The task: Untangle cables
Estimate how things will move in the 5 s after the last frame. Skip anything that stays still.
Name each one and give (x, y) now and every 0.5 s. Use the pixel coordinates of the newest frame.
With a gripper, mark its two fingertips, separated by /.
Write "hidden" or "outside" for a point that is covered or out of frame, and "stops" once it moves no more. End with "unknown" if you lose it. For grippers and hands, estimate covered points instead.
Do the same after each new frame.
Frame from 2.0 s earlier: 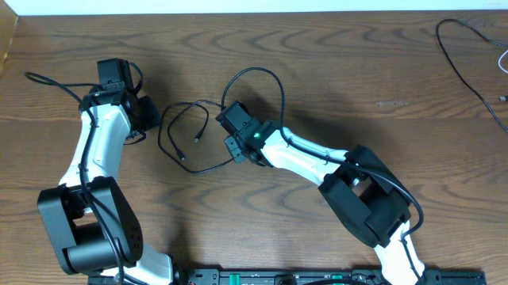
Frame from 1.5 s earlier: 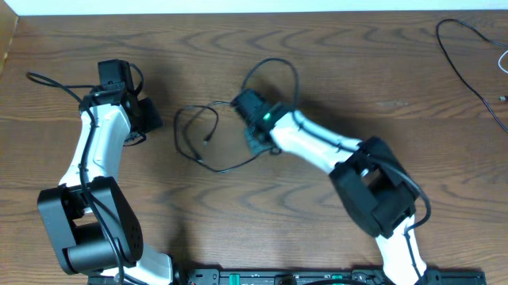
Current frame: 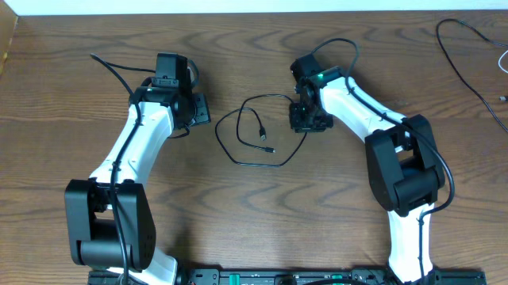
short black USB cable: (260, 131) (260, 128) (260, 126) (260, 128) (260, 128) (260, 128) (260, 128) (262, 125) (265, 118) (269, 111) (269, 113)
robot's left gripper: (188, 115)/(206, 112) (188, 115)/(206, 112) (208, 113)/(225, 110) (244, 111)/(267, 109) (248, 127)/(269, 119) (255, 130)/(274, 123) (264, 131)/(276, 129) (268, 128)/(270, 128) (275, 78)/(276, 78) (264, 48)/(266, 47) (262, 46)/(264, 46)
robot's right gripper: (297, 130)/(307, 130) (303, 131)/(303, 131) (304, 114)/(304, 114) (303, 92)/(303, 92) (310, 88)/(316, 89) (312, 88)/(321, 89) (315, 89)/(325, 90) (316, 90)/(327, 91) (307, 83)/(318, 83) (279, 81)/(293, 74) (251, 112)/(259, 102)

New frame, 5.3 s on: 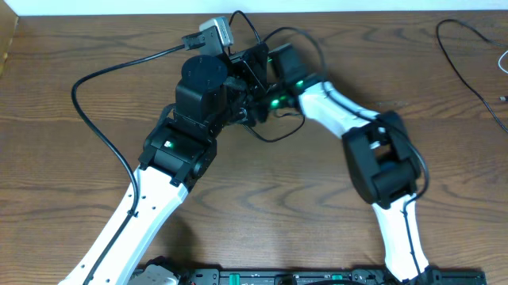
short black USB cable: (269, 116) (282, 113) (338, 100) (435, 104) (475, 120) (490, 130) (494, 158) (486, 141) (483, 129) stops
robot's left gripper: (262, 46)/(264, 46) (254, 50)/(255, 50) (227, 70)/(235, 66) (224, 82)/(242, 73) (224, 82)/(242, 73) (225, 80)/(243, 71) (226, 76)/(244, 67) (229, 78)/(246, 69) (229, 78)/(246, 69) (229, 81)/(246, 72) (229, 84)/(246, 75)
robot's right gripper: (224, 119)/(230, 107) (240, 113)/(240, 113) (305, 54)/(305, 54) outside outside outside outside outside outside (459, 113)/(481, 122) (452, 145)/(475, 153)

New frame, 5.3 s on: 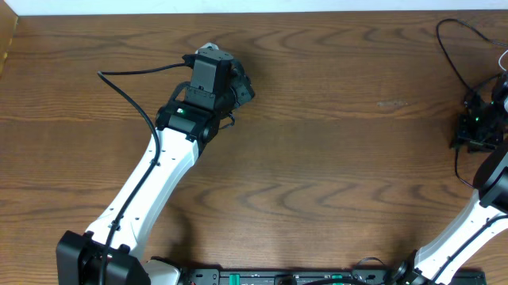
short black USB cable: (483, 128) (482, 127) (485, 119) stops
robot's left gripper: (230, 87)/(247, 78) (230, 87)/(247, 78) (231, 87)/(248, 78) (231, 87)/(248, 78) (228, 89)/(251, 76) (221, 98)/(255, 80) stops
robot's right gripper: (454, 146)/(469, 151) (458, 144)/(458, 144) (506, 84)/(506, 84) outside outside (441, 24)/(485, 35) (418, 35)/(465, 41) (426, 31)/(476, 36) (428, 48)/(486, 47) (390, 143)/(438, 140) (383, 160)/(427, 159)

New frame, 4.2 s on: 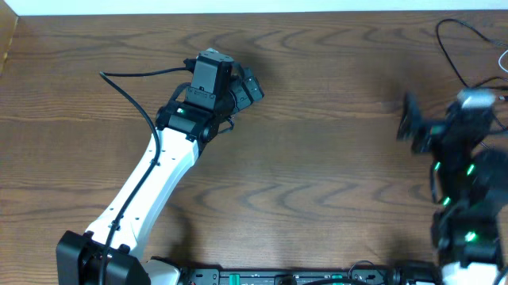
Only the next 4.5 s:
robot's left gripper: (222, 98)/(256, 81) (222, 98)/(256, 81) (222, 98)/(256, 81) (222, 99)/(256, 81) (202, 119)/(237, 102) (150, 92)/(191, 83) (142, 121)/(188, 129) (146, 153)/(190, 158) (142, 159)/(185, 161) (142, 159)/(185, 161)
robot's right gripper: (405, 97)/(458, 94) (387, 151)/(434, 149) (385, 159)/(430, 158) stops

